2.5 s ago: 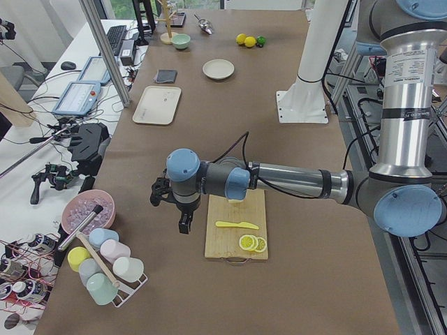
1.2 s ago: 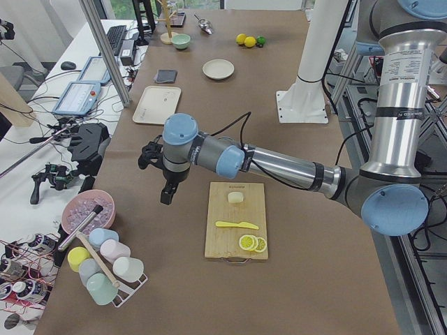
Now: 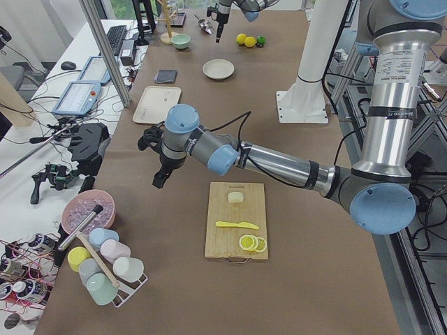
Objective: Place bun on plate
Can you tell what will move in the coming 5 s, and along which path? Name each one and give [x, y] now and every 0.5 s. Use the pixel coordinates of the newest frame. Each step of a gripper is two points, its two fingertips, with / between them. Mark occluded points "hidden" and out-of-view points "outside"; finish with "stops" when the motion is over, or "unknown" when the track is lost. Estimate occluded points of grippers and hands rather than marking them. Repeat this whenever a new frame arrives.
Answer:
round cream plate: [218, 69] [218, 69] [216, 72] [214, 76] [212, 79] [216, 91] [222, 104] [223, 108] stops
left gripper: [156, 187]/[159, 184] [157, 187]/[160, 184] [157, 187]/[160, 184] [157, 187]/[160, 184] [157, 187]/[160, 184] [158, 187]/[160, 184] [158, 187]/[161, 184] [173, 191]/[175, 187] [194, 196]/[196, 192] [212, 201]/[214, 196] [223, 204]/[225, 198]
right gripper: [217, 43]/[218, 40] [219, 58]/[220, 56] [219, 64]/[219, 61] [218, 67]/[219, 65] [217, 71]/[218, 69] [222, 82]/[223, 80] [227, 93]/[228, 91] [222, 84]/[223, 81] [211, 65]/[212, 62] [203, 47]/[203, 44] [203, 34]/[204, 32]

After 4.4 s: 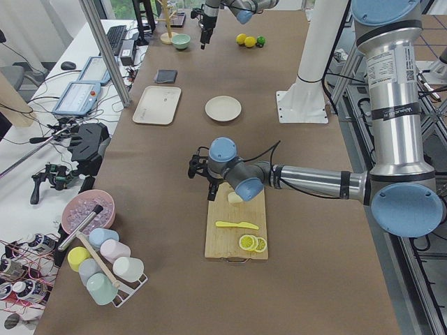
small pale bun: [235, 198] [235, 198] [235, 197] [235, 192] hidden hidden hidden hidden hidden [225, 107] [225, 107]
left gripper: [210, 200]/[212, 195] [221, 204]/[223, 197] [231, 206]/[233, 198] [230, 198]/[232, 191] [220, 168]/[221, 162] [210, 138]/[211, 133] [215, 120]/[216, 116] [220, 105]/[221, 101] [221, 107]/[222, 103] [222, 109]/[223, 105] [204, 136]/[206, 132]
right gripper: [203, 50]/[203, 47] [203, 37]/[204, 34] [203, 25]/[204, 23] [203, 24]/[204, 22] [204, 24]/[205, 22] [206, 24]/[206, 22] [209, 21]/[209, 19] [212, 19]/[212, 17] [212, 19]/[213, 17] [213, 18]/[214, 16] [219, 14]/[220, 12]

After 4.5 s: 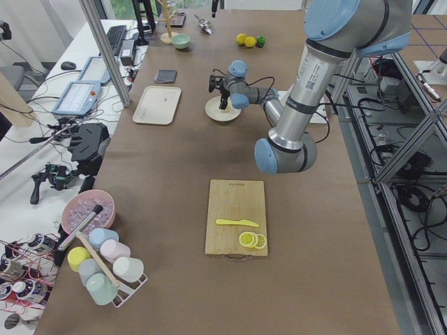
left gripper: [222, 110]/[223, 105] [202, 138]/[205, 134] [182, 167]/[186, 162] [162, 196]/[167, 191] [172, 217]/[175, 212] [182, 238]/[184, 233] [191, 250]/[193, 245] [200, 255]/[201, 250] [208, 260]/[209, 255] [207, 259]/[208, 253] [205, 257]/[207, 252]
right gripper: [213, 18]/[214, 16] [219, 14]/[220, 12] [226, 9]/[226, 7] [232, 5]/[232, 3] [232, 5]/[233, 3] [233, 5]/[234, 3] stops

